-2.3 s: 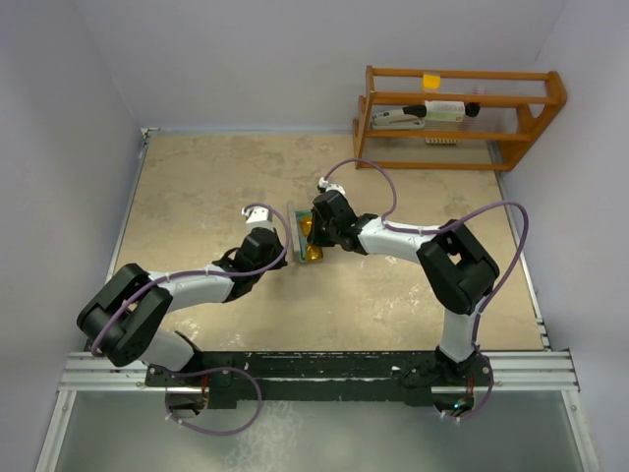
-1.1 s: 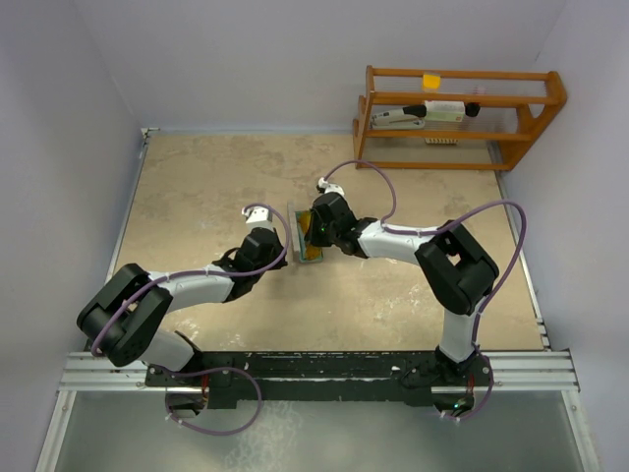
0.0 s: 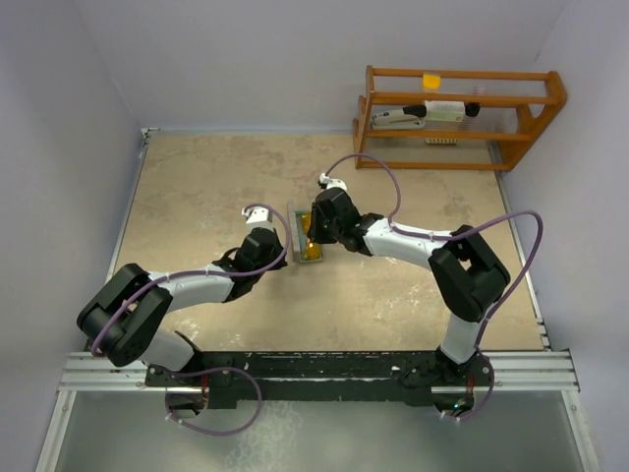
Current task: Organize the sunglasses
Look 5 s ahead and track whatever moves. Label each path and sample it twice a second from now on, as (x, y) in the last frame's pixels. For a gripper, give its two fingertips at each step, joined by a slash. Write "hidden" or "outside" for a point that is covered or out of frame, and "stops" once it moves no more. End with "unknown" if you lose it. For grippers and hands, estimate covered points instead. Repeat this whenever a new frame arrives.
robot's left gripper: (282, 251)/(284, 251) (283, 251)/(285, 251) (283, 252)/(285, 252) (282, 253)/(285, 252) (281, 252)/(284, 252) (277, 241)/(281, 240) (281, 233)/(292, 232) (286, 232)/(294, 230) (296, 225)/(297, 225) (311, 225)/(312, 225) (307, 234)/(310, 233)
robot's right gripper: (309, 234)/(313, 234) (314, 235)/(315, 235) (318, 243)/(318, 243) (317, 246)/(317, 246) (319, 234)/(319, 234) (328, 240)/(328, 240) stops

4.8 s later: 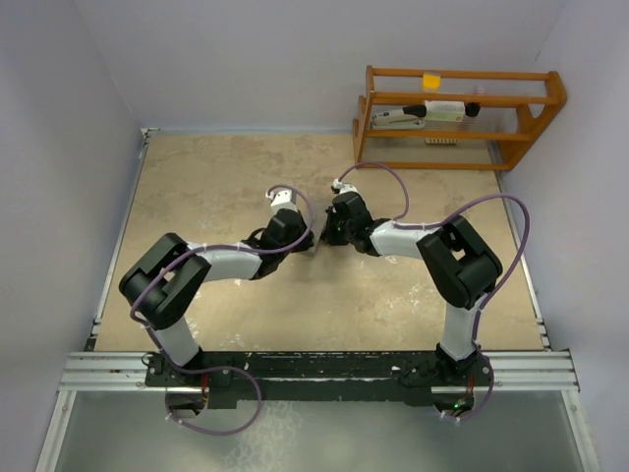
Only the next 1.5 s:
robot's left gripper: (311, 234)/(312, 234) (291, 227)/(307, 225) (274, 229)/(295, 226) (258, 234)/(282, 230)
robot's right gripper: (323, 237)/(323, 237) (334, 231)/(338, 230) (333, 237)/(356, 235) (336, 234)/(367, 232)

